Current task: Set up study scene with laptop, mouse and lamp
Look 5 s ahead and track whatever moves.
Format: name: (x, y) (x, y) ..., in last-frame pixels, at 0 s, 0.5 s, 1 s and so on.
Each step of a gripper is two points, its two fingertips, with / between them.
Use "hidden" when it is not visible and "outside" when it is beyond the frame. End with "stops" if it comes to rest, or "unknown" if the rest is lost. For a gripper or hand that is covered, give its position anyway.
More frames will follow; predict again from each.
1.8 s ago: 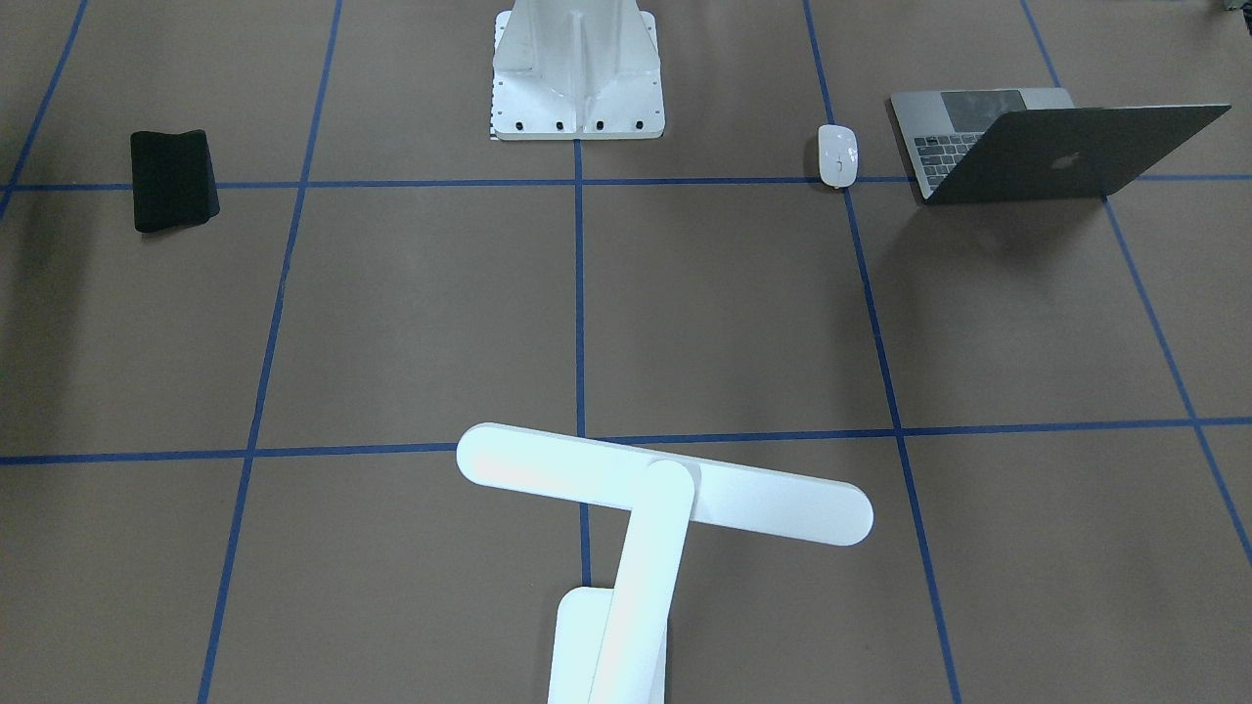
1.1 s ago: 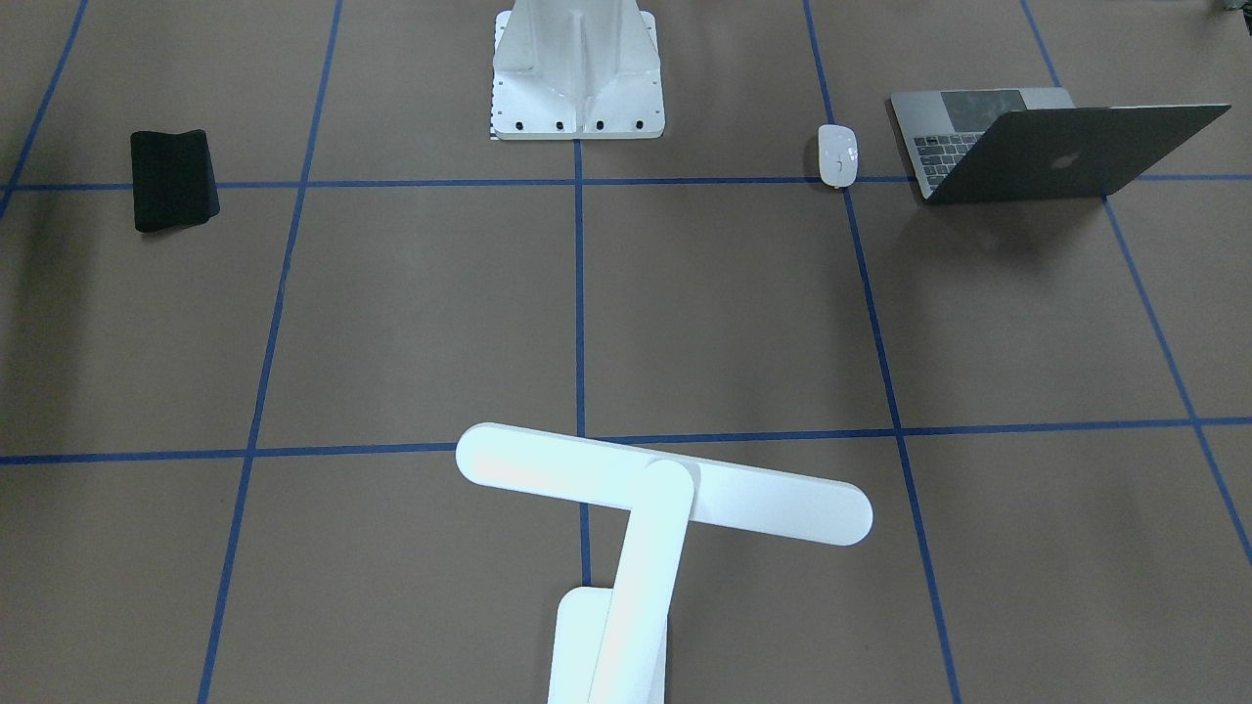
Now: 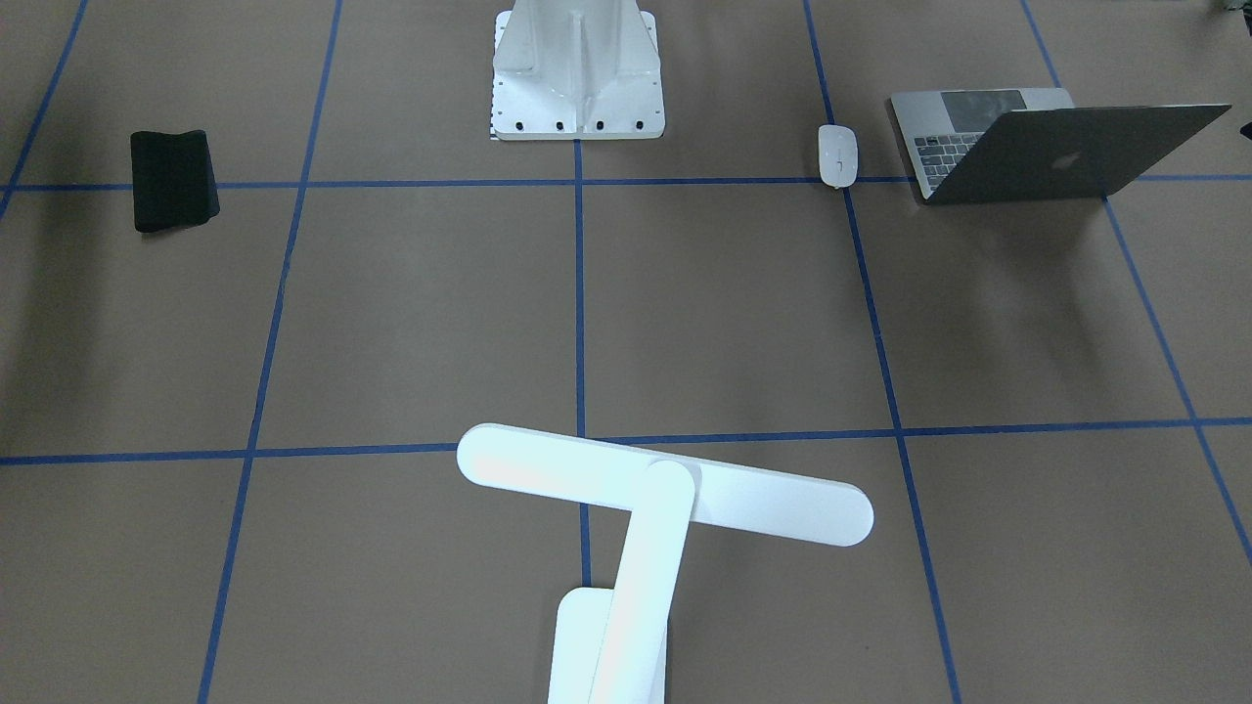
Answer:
grey open laptop: (1041, 149) (1041, 149) (1041, 149) (1041, 149) (1041, 149) (1043, 147) (1046, 148) (1049, 151) (1050, 168) (1049, 207) (1031, 239)
robot's left gripper: outside/(1248, 134) (1231, 86)/(1234, 131) (1223, 89)/(1235, 135) (1183, 99)/(1192, 148) (1112, 110)/(1116, 161) (1077, 121)/(1077, 168) (1064, 143)/(1063, 152) (1046, 133)/(1046, 136) (1047, 141)/(1047, 145) (1041, 182)/(1041, 186) (1031, 212)/(1031, 217)

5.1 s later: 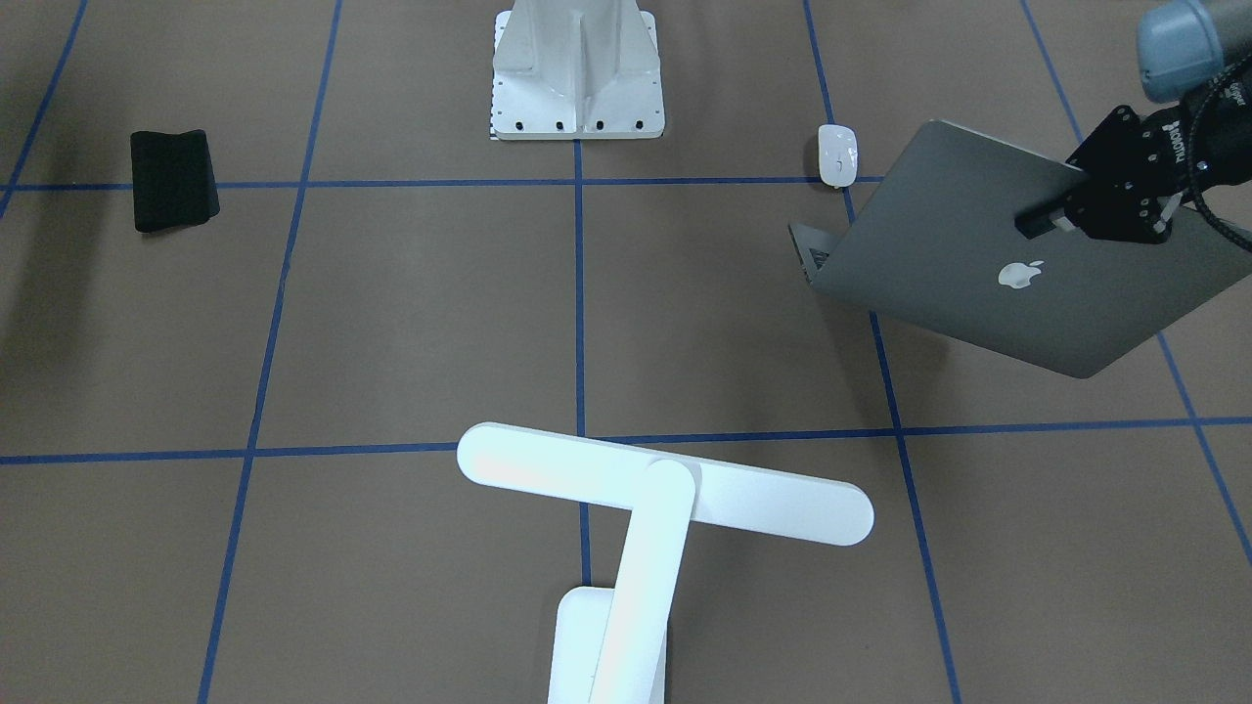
grey open laptop: (1025, 248) (902, 298) (786, 346) (720, 387) (654, 428) (633, 479) (631, 487) stops
robot's left gripper: (1020, 224)/(1020, 229) (896, 288)/(897, 293) (743, 324)/(743, 329) (628, 364)/(627, 369) (607, 418)/(607, 423) (608, 476)/(608, 481) (600, 490)/(599, 495) (598, 482)/(596, 488) (670, 441)/(664, 491) (789, 367)/(784, 417) (974, 334)/(936, 368)

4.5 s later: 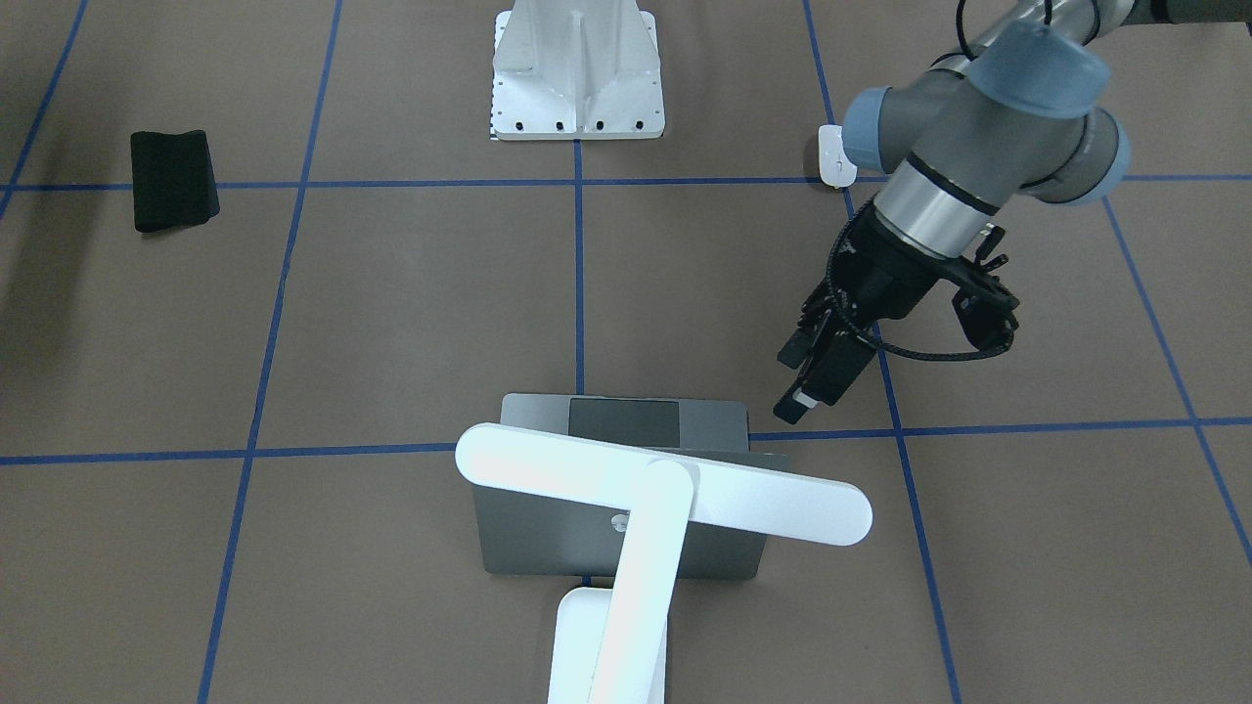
black mouse pad: (174, 180) (174, 180) (174, 180) (174, 180) (174, 180) (175, 180) (177, 178) (180, 177) (181, 189) (180, 221) (204, 256)
robot's left gripper: (780, 370)/(776, 419) (964, 336)/(928, 370) (1081, 320)/(1023, 332) (1090, 306)/(1027, 307) (1101, 297)/(1038, 294) (1106, 295)/(1042, 291) (1112, 295)/(1048, 290) (1119, 295)/(1054, 290) (1119, 295)/(1054, 289) (1124, 294)/(1059, 287) (1144, 289)/(1080, 279)
robot's right gripper: outside outside outside (67, 188)/(26, 202) (142, 177)/(99, 197) (162, 176)/(113, 195) (172, 177)/(123, 197) (176, 181)/(132, 197) (161, 188)/(155, 190) (160, 204)/(159, 204) (154, 267)/(153, 267)

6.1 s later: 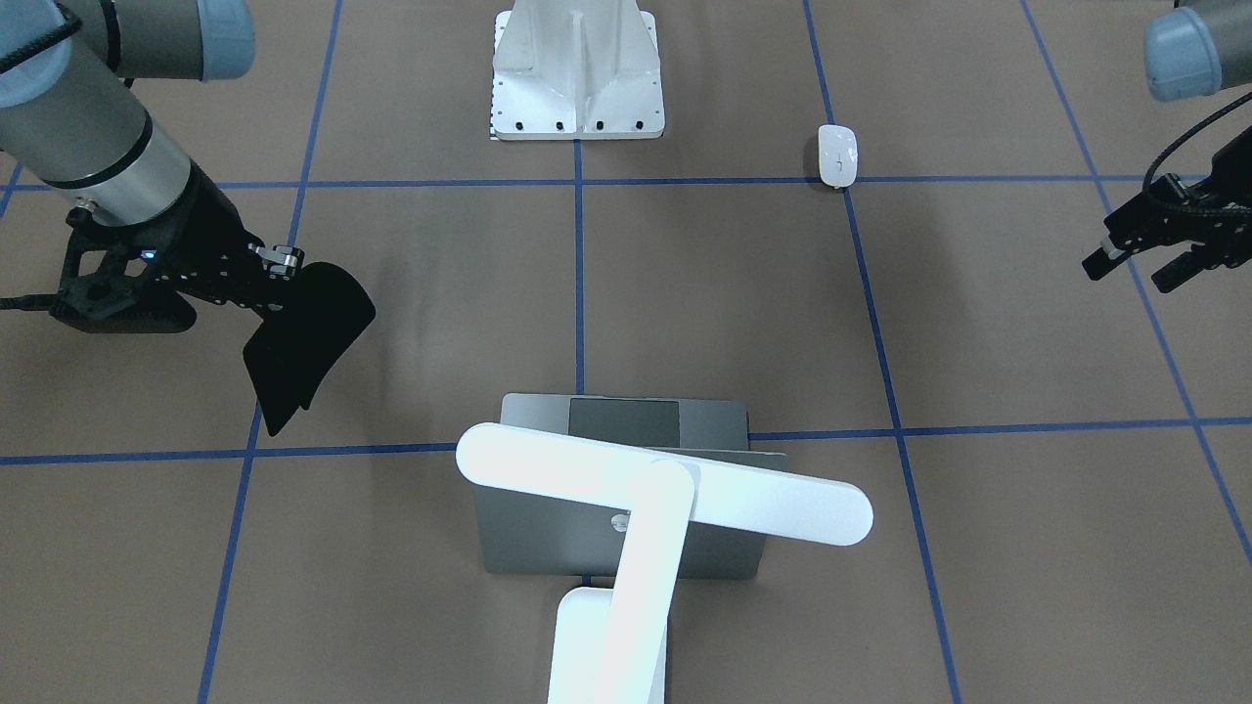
black mouse pad: (307, 340) (348, 349) (388, 362) (417, 418) stops
robot's left gripper: (1155, 287)/(1089, 274) (1157, 285)/(1091, 273) (1156, 285)/(1091, 272) (1157, 285)/(1091, 272) (1164, 280)/(1099, 273) (1120, 243)/(1056, 243) (1009, 231)/(945, 230) (902, 210)/(843, 207) (879, 184)/(823, 178) (869, 168)/(813, 162) (866, 158)/(812, 152)
robot's right gripper: (285, 311)/(284, 311) (351, 313)/(350, 313) (370, 322)/(369, 322) (400, 328)/(343, 328) (386, 329)/(296, 329) (219, 344)/(124, 356) (44, 320)/outside outside outside outside outside

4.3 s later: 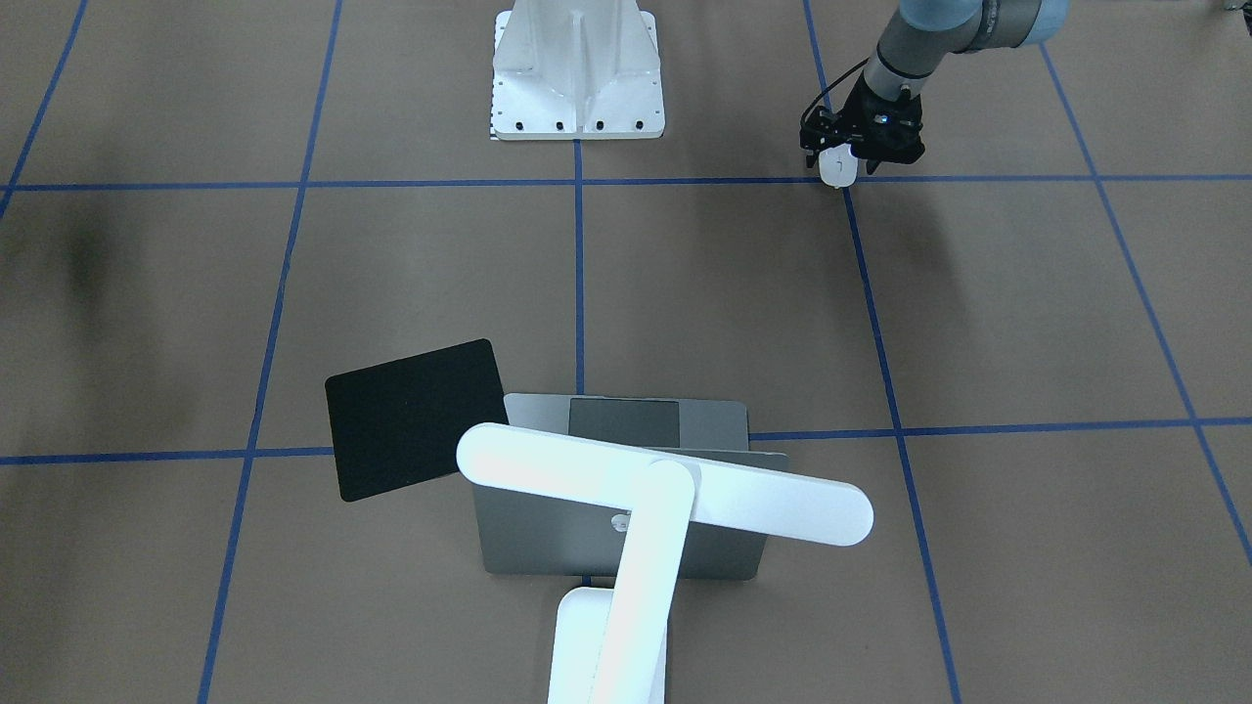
white computer mouse: (837, 154) (835, 154) (833, 153) (811, 159) (741, 180) (671, 202) (597, 241) (519, 294) (451, 340) (444, 354) (436, 368)
robot's left gripper: (867, 172)/(811, 165) (870, 162)/(815, 156) (850, 154)/(811, 149) (842, 150)/(806, 145) (800, 166)/(763, 159) (701, 195)/(660, 189) (611, 236)/(567, 232) (519, 289)/(473, 290) (472, 336)/(425, 339) (459, 348)/(411, 351) (453, 337)/(379, 337)

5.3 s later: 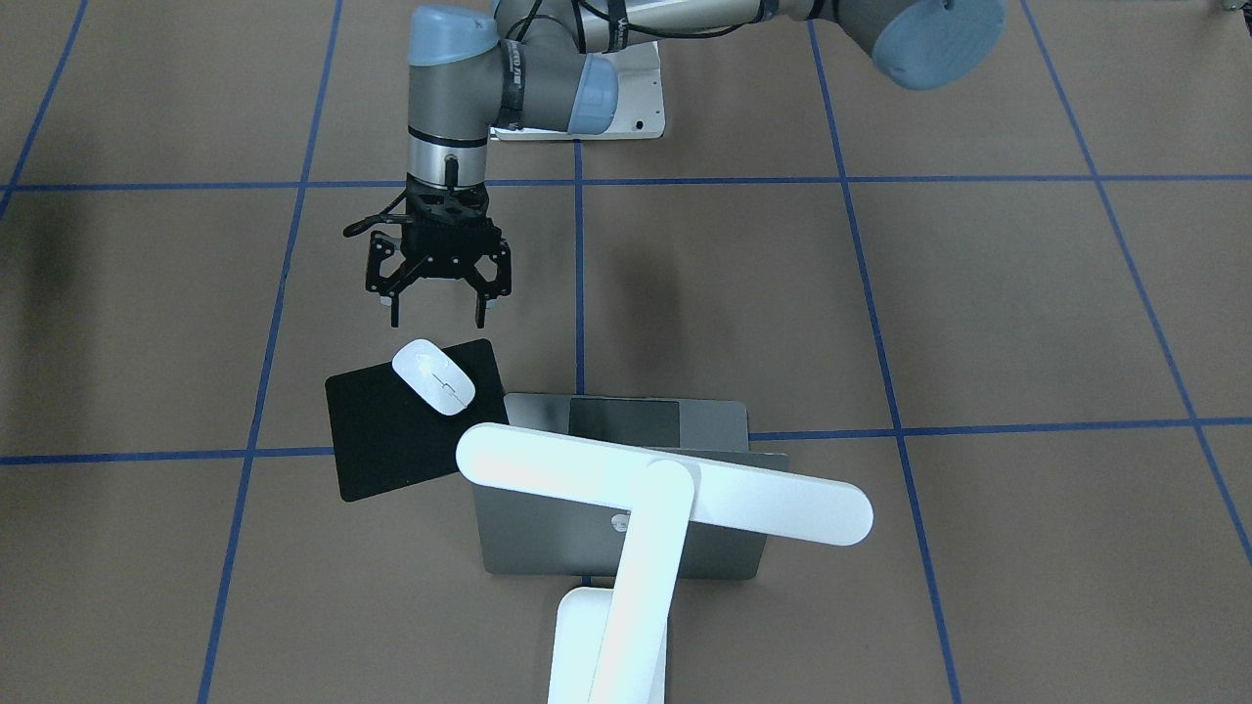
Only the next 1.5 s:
robot's left gripper: (477, 328)/(400, 326) (647, 307)/(570, 305) (857, 327)/(779, 325) (1101, 329)/(1018, 325)

